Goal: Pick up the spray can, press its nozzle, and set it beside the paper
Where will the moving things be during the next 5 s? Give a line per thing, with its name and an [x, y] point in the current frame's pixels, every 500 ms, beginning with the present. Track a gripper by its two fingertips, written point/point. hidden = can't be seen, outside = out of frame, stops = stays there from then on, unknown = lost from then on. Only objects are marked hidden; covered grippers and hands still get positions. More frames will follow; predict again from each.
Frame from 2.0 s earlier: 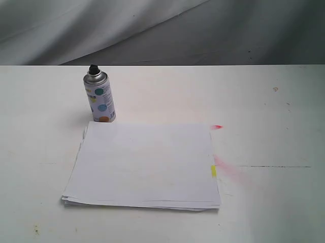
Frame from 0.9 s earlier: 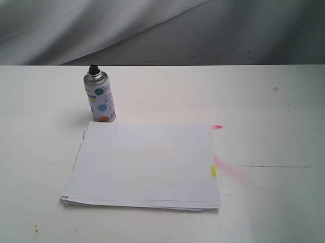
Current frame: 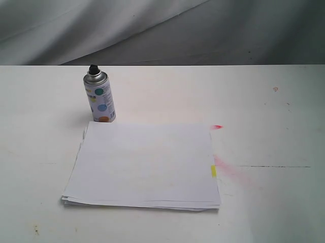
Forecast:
robot's left gripper: outside outside [34, 114]/[34, 114] [63, 121]/[63, 121] [73, 119]/[93, 121] [66, 115]/[108, 121] [80, 106]/[120, 109] [85, 100]/[123, 103] [80, 94]/[117, 97] [82, 89]/[118, 94] [89, 95]/[115, 99]

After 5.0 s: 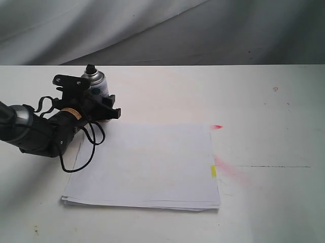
spray can with colored dots: [97, 94] [94, 84] [85, 56] [94, 75] [90, 84] hidden hidden hidden hidden hidden hidden
robot's left gripper: [89, 95]/[115, 99] [90, 87]/[113, 91] [70, 48]/[96, 64] [91, 75]/[109, 100] [81, 78]/[98, 105] [100, 106]/[111, 134] [92, 107]/[103, 135] stops

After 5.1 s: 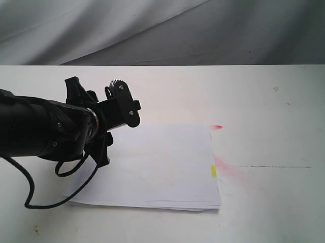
robot's left gripper: [92, 107]/[103, 135] [92, 107]/[103, 135] [92, 107]/[103, 135] [92, 107]/[103, 135] [92, 107]/[103, 135] [85, 111]/[97, 138] [84, 111]/[96, 138] [84, 111]/[96, 138] [83, 111]/[95, 138] [79, 111]/[92, 138] [90, 111]/[102, 138]
robot's right gripper: outside [248, 9]/[248, 9] [185, 65]/[185, 65] [144, 92]/[144, 92] [142, 99]/[142, 99] [129, 110]/[129, 110] [127, 109]/[127, 109] [127, 109]/[127, 109] [126, 109]/[126, 109] [123, 110]/[123, 110] [159, 89]/[159, 89]

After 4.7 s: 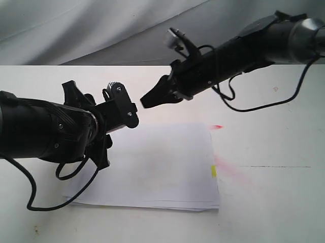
spray can with colored dots: hidden hidden hidden [67, 47] [46, 52] [44, 69] [54, 83] [61, 91] [64, 95] [66, 97] [66, 97]
robot's left gripper: [88, 111]/[100, 138] [90, 111]/[102, 138] [87, 93]/[111, 113] [65, 47]/[94, 53] [41, 47]/[68, 52] [40, 72]/[63, 76] [53, 83]/[73, 87] [61, 89]/[80, 94] [65, 92]/[83, 97] [66, 97]/[84, 103] [67, 97]/[85, 103]
robot's right gripper: [141, 104]/[141, 104] [159, 89]/[159, 89] [157, 89]/[157, 89] [156, 89]/[156, 89] [156, 88]/[156, 88] [156, 88]/[156, 88] [156, 88]/[156, 88] [156, 88]/[156, 88] [157, 87]/[157, 87] stops

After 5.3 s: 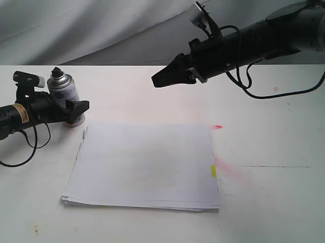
robot's left gripper: [64, 97]/[89, 104] [52, 61]/[81, 68] outside outside outside outside outside outside outside outside outside
robot's right gripper: [154, 82]/[154, 82] [157, 60]/[157, 60] [202, 37]/[202, 37] [304, 176]/[304, 176] [321, 171]/[321, 171] outside stops

